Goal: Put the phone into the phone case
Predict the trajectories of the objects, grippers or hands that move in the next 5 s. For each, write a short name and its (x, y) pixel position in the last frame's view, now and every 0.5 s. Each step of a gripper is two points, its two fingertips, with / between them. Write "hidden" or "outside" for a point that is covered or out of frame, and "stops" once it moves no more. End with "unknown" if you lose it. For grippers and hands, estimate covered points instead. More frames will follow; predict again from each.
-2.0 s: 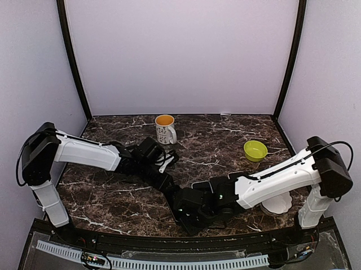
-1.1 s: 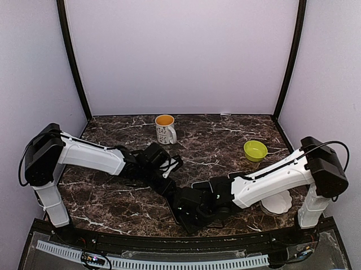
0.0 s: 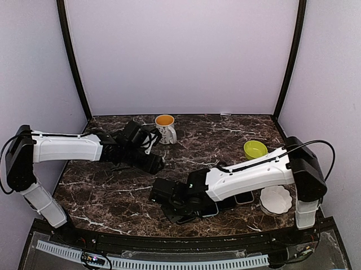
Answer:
dark smartphone: (180, 205) (180, 205) (180, 205) (180, 205) (180, 205) (181, 203) (179, 191) (166, 164) (167, 162) (164, 167) (165, 173)
black phone case: (180, 205) (180, 205) (180, 205) (180, 205) (180, 205) (181, 203) (179, 191) (166, 164) (167, 162) (164, 167) (165, 173)
robot's left gripper: (150, 162)/(163, 167) (150, 163)/(162, 168) (149, 163)/(162, 169) (147, 161)/(160, 167) (146, 161)/(159, 167) (146, 161)/(159, 167) (142, 163)/(155, 166) (149, 154)/(160, 157) (161, 155)/(163, 156) (158, 159)/(159, 161) (160, 165)/(160, 168)
robot's right gripper: (170, 212)/(177, 208) (173, 215)/(179, 210) (176, 214)/(177, 214) (171, 209)/(193, 198) (171, 214)/(191, 203) (173, 212)/(190, 204) (172, 197)/(190, 189) (157, 172)/(177, 164) (157, 172)/(178, 162) (171, 170)/(192, 151) (168, 166)/(173, 150)

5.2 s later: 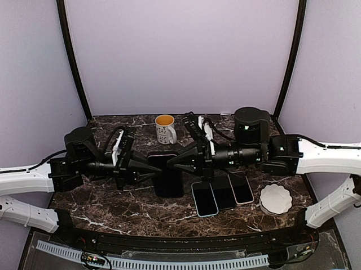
dark smartphone: (166, 174) (169, 171) (168, 165) (169, 166) (172, 198) (176, 202) (177, 204) (178, 203) (179, 203) (183, 203) (183, 203)
black phone case: (166, 174) (169, 171) (168, 165) (169, 166) (172, 198) (176, 202) (177, 204) (178, 203) (179, 203) (183, 203) (183, 203)
robot's left gripper: (161, 167)/(161, 171) (158, 156)/(158, 158) (156, 150)/(156, 153) (155, 140)/(157, 151) (140, 136)/(159, 145) (142, 156)/(159, 164) (152, 191)/(159, 195) (160, 207)/(166, 211) (167, 205)/(172, 208) (172, 204)/(178, 208) (127, 136)/(144, 136)
robot's right gripper: (168, 162)/(168, 160) (171, 159)/(172, 157) (172, 162)/(174, 155) (171, 163)/(172, 161) (172, 193)/(174, 192) (177, 196)/(183, 196) (178, 196)/(186, 195) (189, 183)/(199, 181) (200, 177)/(209, 175) (205, 174)/(219, 171) (254, 122)/(273, 128)

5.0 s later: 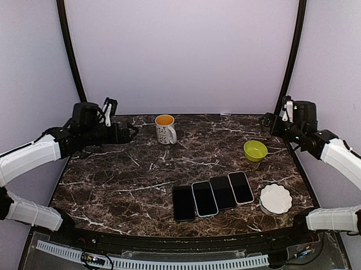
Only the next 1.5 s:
robot's left gripper: (121, 133)/(139, 132) (71, 147)/(91, 140) (70, 151)/(90, 147) (79, 145)/(99, 145)
robot's right gripper: (258, 120)/(277, 126) (289, 140)/(305, 149) (285, 140)/(301, 145) (273, 140)/(290, 141)

